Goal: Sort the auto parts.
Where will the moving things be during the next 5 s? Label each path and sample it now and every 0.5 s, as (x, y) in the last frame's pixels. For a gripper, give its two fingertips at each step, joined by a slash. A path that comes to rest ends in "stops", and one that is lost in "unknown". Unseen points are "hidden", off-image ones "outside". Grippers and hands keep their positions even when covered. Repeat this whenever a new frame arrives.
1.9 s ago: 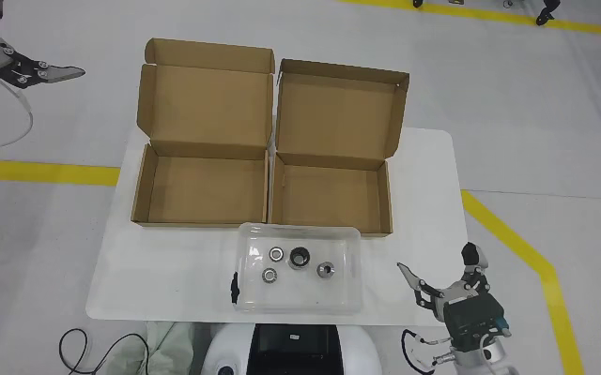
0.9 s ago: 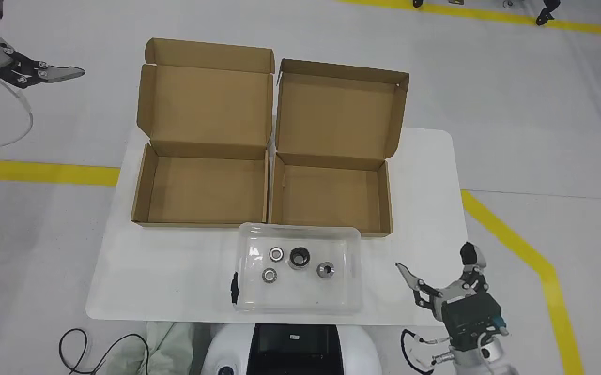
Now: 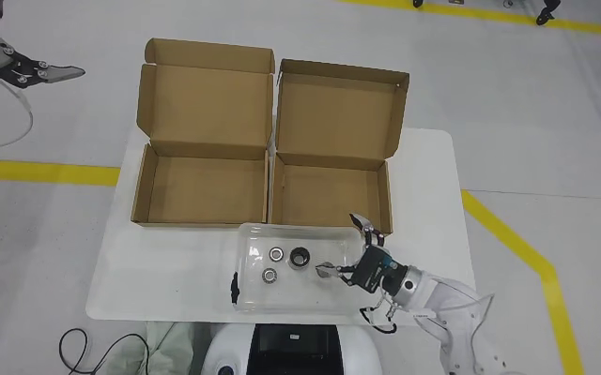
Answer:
large dark splined sleeve: (299, 258) (299, 258) (299, 258) (299, 258) (299, 258) (299, 258) (299, 258) (292, 250) (276, 236) (273, 209) (285, 184)
robot's right gripper: (317, 270)/(352, 212) (317, 270)/(352, 212) (298, 287)/(314, 221) (296, 296)/(304, 233) (294, 289)/(302, 239) (295, 287)/(303, 241) (293, 271)/(297, 250) (286, 262)/(291, 243) (270, 255)/(275, 234) (263, 221)/(270, 196) (277, 204)/(286, 173)

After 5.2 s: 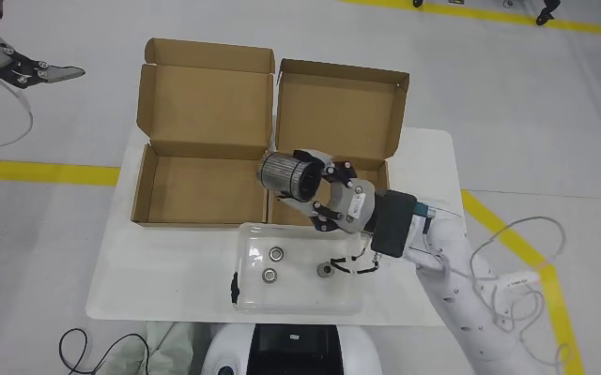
large dark splined sleeve: (289, 176) (280, 164) (285, 177) (289, 190) (295, 191) (300, 190) (302, 190) stops
robot's right gripper: (281, 197)/(292, 164) (271, 188)/(284, 151) (268, 204)/(279, 171) (279, 208)/(290, 183) (285, 201)/(295, 182) (291, 200)/(300, 184) (290, 198)/(300, 184) (290, 195)/(300, 182) (295, 193)/(305, 181) (286, 202)/(314, 165) (279, 227)/(305, 177)

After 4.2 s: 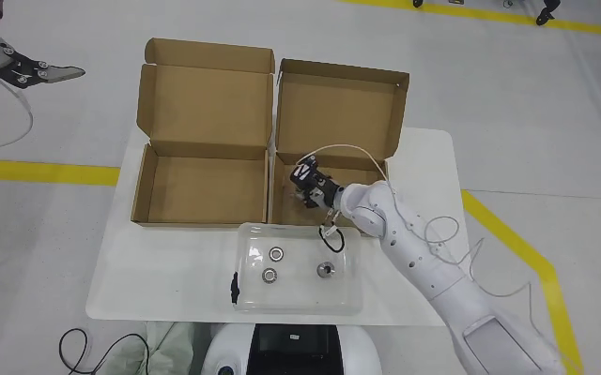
small silver splined cylinder: (325, 270) (325, 270) (325, 270) (325, 270) (325, 270) hidden hidden hidden hidden (321, 259) (306, 240)
robot's right gripper: (291, 198)/(309, 176) (283, 207)/(312, 165) (280, 242)/(306, 187) (280, 242)/(305, 189) (280, 242)/(305, 189) (295, 274)/(312, 218) (315, 294)/(327, 245) (319, 299)/(330, 250) (319, 290)/(325, 258) (320, 275)/(323, 264) (294, 265)/(296, 252)

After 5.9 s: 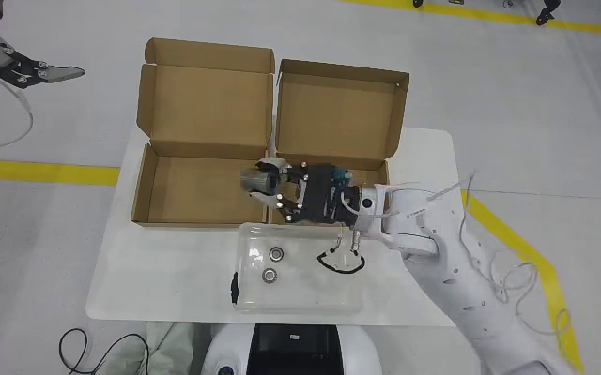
small silver splined cylinder: (259, 182) (286, 151) (305, 133) (313, 142) (320, 160) (328, 178) (331, 187) (332, 194) (333, 196) (333, 196) hidden
robot's right gripper: (251, 193)/(256, 176) (280, 155)/(287, 135) (295, 147)/(301, 122) (299, 154)/(306, 134) (309, 167)/(316, 154) (321, 183)/(328, 174) (323, 197)/(329, 190) (323, 200)/(329, 193) (322, 203)/(336, 188) (319, 198)/(338, 178) (286, 232)/(301, 199)

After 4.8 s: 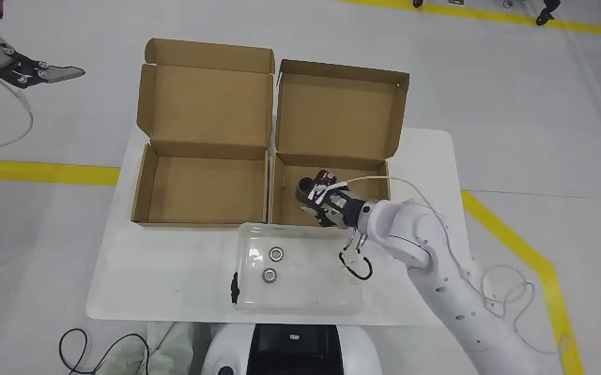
small round metal gear: (276, 254) (276, 254) hidden hidden hidden hidden hidden hidden hidden hidden (263, 247)
robot's right gripper: (301, 213)/(319, 183) (273, 261)/(285, 223) (266, 273)/(279, 230) (266, 273)/(279, 230) (260, 277)/(266, 252) (265, 277)/(271, 253) (273, 271)/(281, 247) (274, 269)/(283, 245) (268, 267)/(275, 244) (271, 258)/(273, 250) (259, 254)/(262, 245)

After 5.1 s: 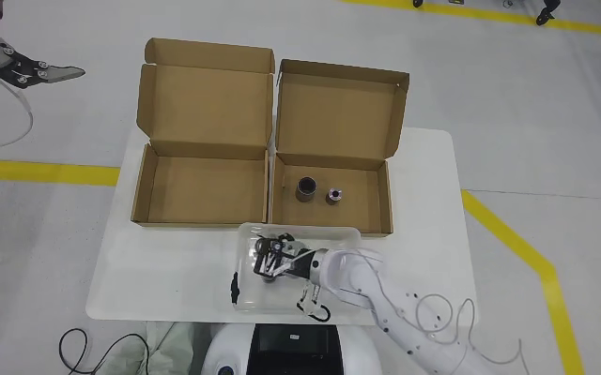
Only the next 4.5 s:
small round metal gear: (263, 247) (244, 225) (234, 180) (232, 146) (230, 151) (227, 156) (225, 163) (223, 176) (220, 181) hidden
robot's right gripper: (254, 253)/(257, 243) (236, 233)/(240, 222) (225, 190)/(229, 176) (222, 159)/(228, 142) (208, 138)/(215, 119) (213, 157)/(219, 140) (216, 175)/(221, 161) (215, 184)/(220, 173) (211, 193)/(214, 183) (216, 203)/(220, 194)

